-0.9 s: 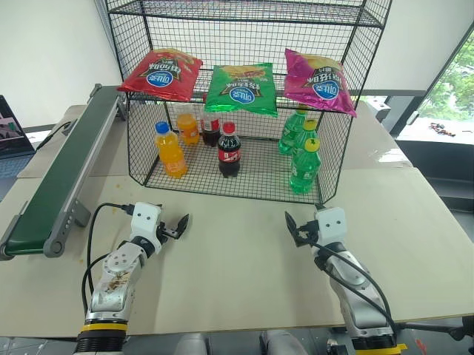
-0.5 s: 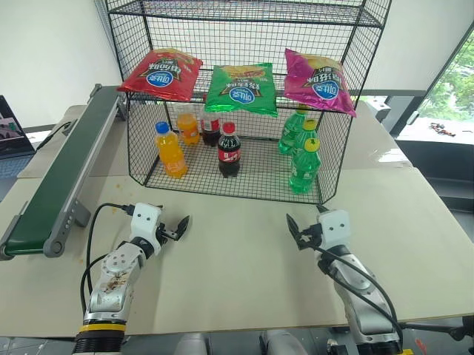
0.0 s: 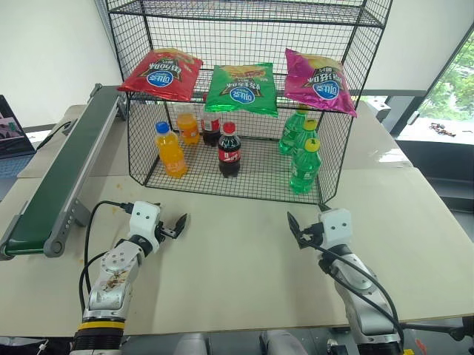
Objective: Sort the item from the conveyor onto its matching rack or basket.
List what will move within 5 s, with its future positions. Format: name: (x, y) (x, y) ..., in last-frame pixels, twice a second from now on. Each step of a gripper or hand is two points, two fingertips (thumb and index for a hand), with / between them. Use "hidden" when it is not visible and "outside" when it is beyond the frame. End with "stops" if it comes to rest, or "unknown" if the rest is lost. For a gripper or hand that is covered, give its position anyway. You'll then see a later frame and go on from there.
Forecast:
red snack bag: (161, 75) (142, 53) (92, 69) (86, 95) (77, 115) (64, 134) (49, 158) (36, 189) (18, 226) (24, 224) (106, 107)
left gripper: (187, 213)/(159, 203) (188, 212)/(160, 203) (185, 212)/(158, 201) (184, 214)/(158, 205) (108, 222)/(96, 214) (4, 263)/(0, 248) (15, 264)/(2, 243) (13, 262)/(1, 240) outside (6, 244)/(0, 234) (96, 120)/(92, 108)
right gripper: (287, 212)/(318, 203) (288, 210)/(320, 203) (287, 209)/(320, 202) (287, 209)/(319, 200) (256, 212)/(277, 186) (224, 223)/(233, 181) (216, 229)/(217, 183) (216, 232)/(215, 181) (215, 228)/(215, 177) (216, 220)/(219, 172) (222, 179)/(241, 137)
human hand: outside (93, 27)/(122, 50) (76, 63)/(90, 73) (74, 96)/(79, 106) outside outside outside outside outside outside outside

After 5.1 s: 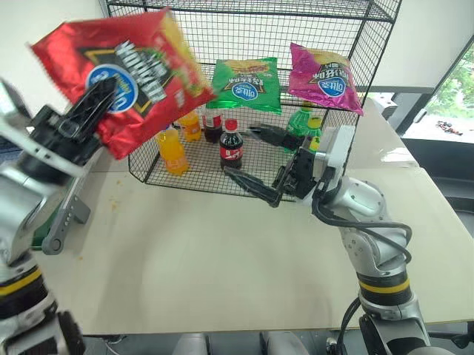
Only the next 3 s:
red snack bag: (126, 78) (185, 60) (165, 58) (182, 64) (182, 66) (184, 68) (187, 68)
left gripper: (118, 89)/(116, 77) (185, 65)/(186, 54) (158, 62)/(158, 53) (170, 71)/(168, 62) (176, 88)/(171, 62) (172, 138)/(161, 116) (176, 197)/(148, 188)
right gripper: (223, 169)/(247, 129) (241, 138)/(279, 101) (247, 134)/(287, 99) (236, 134)/(276, 100) (238, 140)/(277, 109) (253, 170)/(288, 148) (273, 204)/(304, 191)

